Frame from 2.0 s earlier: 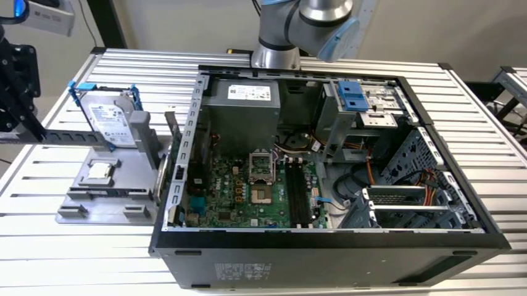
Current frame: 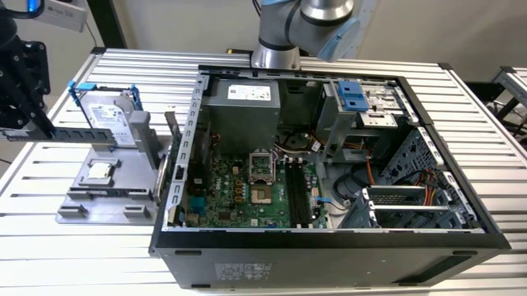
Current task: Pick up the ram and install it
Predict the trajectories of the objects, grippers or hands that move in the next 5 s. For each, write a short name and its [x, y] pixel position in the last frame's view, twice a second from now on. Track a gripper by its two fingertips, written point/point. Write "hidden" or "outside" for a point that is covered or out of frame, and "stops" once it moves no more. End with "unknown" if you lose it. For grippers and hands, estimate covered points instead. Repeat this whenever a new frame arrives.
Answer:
blue RAM stick: [61, 136] [71, 136] [82, 136] [94, 136] [107, 136] [120, 136] [133, 136] [145, 136] [159, 136] [173, 136] [188, 136]
gripper: [48, 136]/[48, 136] [59, 136]/[59, 136] [71, 136]/[71, 136] [84, 136]/[84, 136] [96, 136]/[96, 136] [109, 136]/[109, 136] [122, 136]/[122, 136] [135, 136]/[135, 136] [149, 136]/[149, 136] [164, 136]/[164, 136] [178, 136]/[178, 136]

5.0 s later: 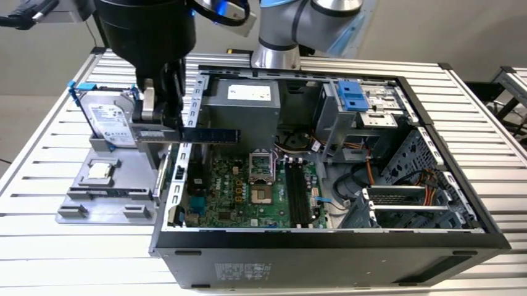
blue RAM stick: [188, 136] [202, 136] [216, 135] [230, 135] [244, 135] [257, 135] [271, 135] [283, 135] [296, 135] [308, 136] [318, 135]
gripper: [178, 136]/[178, 136] [192, 136]/[192, 136] [206, 136]/[206, 136] [220, 136]/[220, 136] [235, 136]/[235, 136] [248, 136]/[248, 136] [261, 136]/[261, 136] [274, 136]/[274, 136] [285, 136]/[285, 136] [297, 136]/[297, 136] [308, 136]/[308, 136]

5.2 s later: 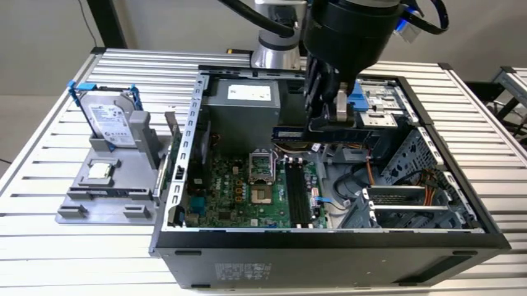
blue RAM stick: [322, 135] [328, 135] [331, 135] [333, 135] [336, 135] [338, 135] [340, 135] [340, 132] [338, 127] [337, 122] [335, 117]
gripper: [310, 136]/[310, 136] [316, 136]/[316, 136] [319, 136]/[319, 136] [322, 136]/[322, 136] [325, 135]/[325, 135] [328, 135]/[328, 135] [329, 135]/[329, 135] [328, 133]/[328, 133] [326, 127]/[326, 127] [324, 121]/[324, 121] [323, 116]/[323, 116]

